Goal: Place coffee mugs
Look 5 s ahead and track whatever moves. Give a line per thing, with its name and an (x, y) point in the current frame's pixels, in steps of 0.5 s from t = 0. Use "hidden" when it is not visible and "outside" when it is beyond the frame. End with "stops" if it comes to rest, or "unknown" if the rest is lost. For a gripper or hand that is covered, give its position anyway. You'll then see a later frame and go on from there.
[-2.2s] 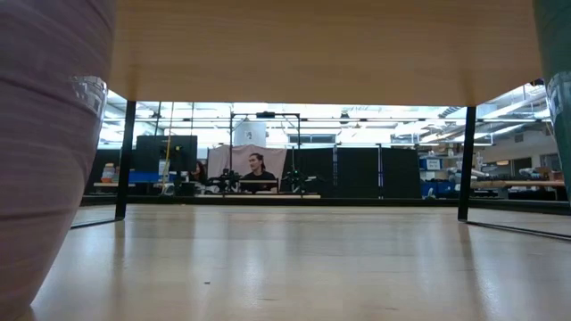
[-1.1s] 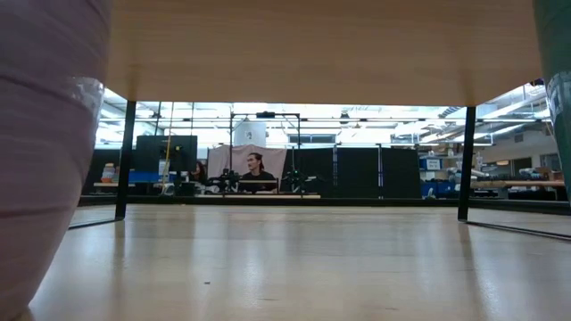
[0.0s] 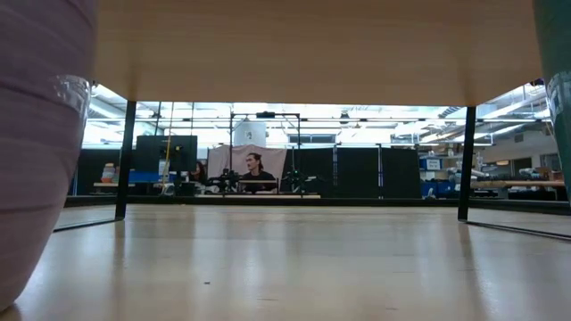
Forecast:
pink mug: (35, 136) (30, 132) (29, 127) hidden hidden hidden hidden hidden hidden hidden hidden

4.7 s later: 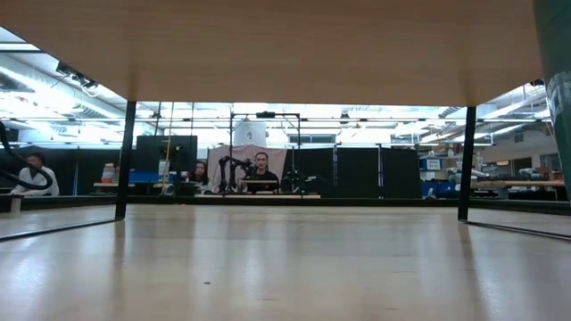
green mug: (558, 85) (558, 85) (558, 85) (558, 85) (558, 85) (558, 85) (558, 85) (558, 85) (558, 85) (561, 71) (564, 52)

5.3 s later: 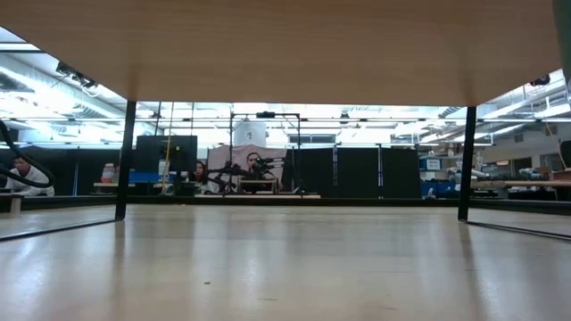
green mug: (566, 39) (567, 30) hidden hidden hidden (561, 62) (557, 84) (556, 89) stops

